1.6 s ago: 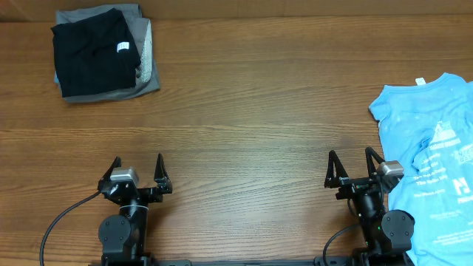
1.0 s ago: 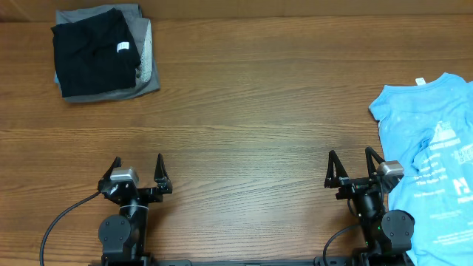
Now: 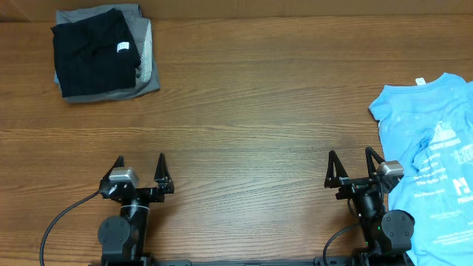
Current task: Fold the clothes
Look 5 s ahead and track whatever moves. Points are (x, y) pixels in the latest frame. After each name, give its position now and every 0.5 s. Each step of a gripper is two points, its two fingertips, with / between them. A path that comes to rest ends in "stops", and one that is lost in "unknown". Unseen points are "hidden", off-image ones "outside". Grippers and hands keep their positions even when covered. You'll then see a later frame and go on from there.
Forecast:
robot's left gripper: (124, 157)/(161, 154) (147, 156)/(179, 159) (124, 157)/(162, 155) (114, 165)/(153, 158) stops
robot's right gripper: (331, 152)/(366, 149) (331, 152)/(366, 149) (331, 152)/(366, 149) (331, 151)/(359, 150) (337, 149)/(366, 140) (354, 82)/(396, 90) (367, 85)/(405, 93) (371, 99)/(405, 109) (364, 108)/(392, 116) (378, 112)/(378, 112) (382, 94)/(382, 94)

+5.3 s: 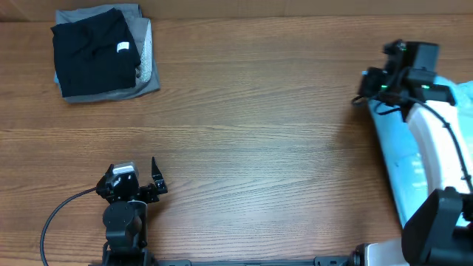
light blue T-shirt: (438, 161) (361, 150) (299, 141) (295, 146) (292, 151) stops
black garment: hidden hidden (432, 177) (432, 177) (432, 177) (432, 177) (432, 177) (432, 177) (434, 181) (436, 188) (436, 189)
robot's right gripper: (357, 79)/(358, 79) (227, 64)/(227, 64) (150, 142)/(151, 142) (216, 85)/(250, 86) (371, 70)/(402, 91) (399, 95)/(417, 111) (389, 119)/(390, 119) (382, 129)/(382, 130) (399, 133)/(400, 134) (461, 148)/(461, 149) (469, 125)/outside

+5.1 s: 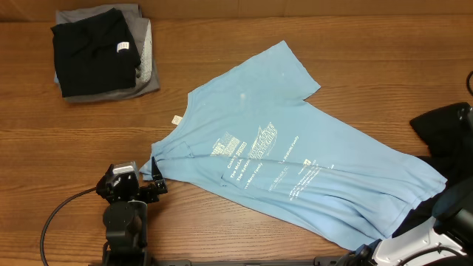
light blue T-shirt: (290, 154) (290, 154) (290, 154) (290, 154) (290, 154) (291, 153) (295, 149) (284, 143) (265, 133) (259, 121) (259, 122)
robot's left gripper: (114, 166)/(152, 159) (114, 166)/(152, 159) (114, 166)/(152, 159) (114, 166)/(152, 159) (114, 166)/(152, 159) (114, 166)/(152, 159) (114, 166)/(152, 159) (114, 166)/(152, 159) (131, 164)/(167, 160) (135, 164)/(168, 159) (146, 161)/(177, 159)
robot's right gripper: (466, 133)/outside (447, 166)/(461, 193) (436, 181)/(448, 202) (439, 184)/(444, 193) (441, 188)/(442, 188) (448, 174)/(448, 174) (437, 88)/(437, 88) (332, 43)/(332, 43) (314, 7)/(314, 7) (354, 8)/(383, 31) (358, 44)/(388, 67)

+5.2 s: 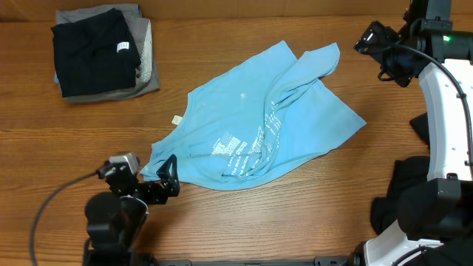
robot's left gripper: (138, 159)/(172, 155) (140, 160)/(174, 151) (165, 145)/(194, 140) (177, 148)/(206, 149) (176, 149)/(190, 150) (175, 149)/(187, 150) (180, 149)/(180, 149) (179, 140)/(179, 140) stops
robot's right gripper: (357, 45)/(387, 68) (356, 53)/(387, 77) (353, 59)/(383, 82) (350, 66)/(380, 88) (350, 68)/(380, 90) (352, 70)/(382, 92) (355, 74)/(386, 96) (358, 83)/(390, 104) (348, 108)/(375, 126) (345, 118)/(369, 135) (351, 118)/(372, 136)

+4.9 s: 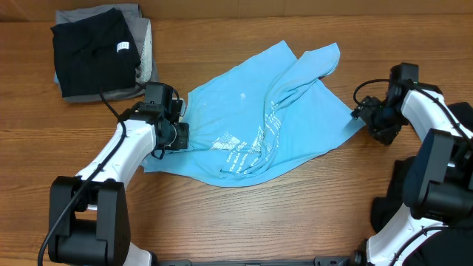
light blue T-shirt: (258, 120) (258, 120) (258, 120) (258, 120) (261, 116) (265, 115) (267, 118) (267, 118) (266, 116) (258, 140) (249, 164)
robot's left gripper: (179, 141)/(179, 141) (178, 141)/(179, 141) (178, 141)/(179, 141) (178, 141)/(179, 141) (175, 116)/(175, 116) (170, 115)/(170, 115) (170, 120)/(170, 120) (170, 120)/(170, 120) (167, 111)/(167, 111) (106, 96)/(106, 96) (13, 155)/(13, 155)
robot's right gripper: (354, 119)/(374, 136) (353, 123)/(364, 132) (353, 121)/(363, 129) (360, 124)/(360, 124) (359, 125)/(359, 125) (372, 107)/(372, 107) (372, 110)/(372, 110) (372, 110)/(372, 110) (373, 110)/(374, 110) (423, 76)/(424, 76) outside

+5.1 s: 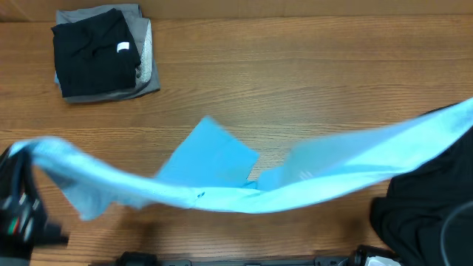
light blue T-shirt: (248, 168) (282, 133) (283, 51) (282, 44) (278, 74) (272, 86) (275, 98) (272, 103) (267, 107) stops
robot's left gripper: (26, 137)/(27, 137) (129, 8)/(129, 8) outside (150, 43)/(150, 43) (155, 83)/(155, 83) (145, 118)/(145, 118) (164, 158)/(164, 158) (159, 172)/(159, 172) (157, 195)/(157, 195) (159, 193)/(160, 193) (161, 155)/(161, 155)
robot's right gripper: outside (444, 1)/(444, 1) outside (442, 42)/(442, 42) (407, 91)/(407, 91) (401, 110)/(401, 110) (420, 139)/(420, 140) (416, 155)/(416, 155) (416, 160)/(416, 160) (418, 153)/(418, 153) (417, 136)/(418, 137)

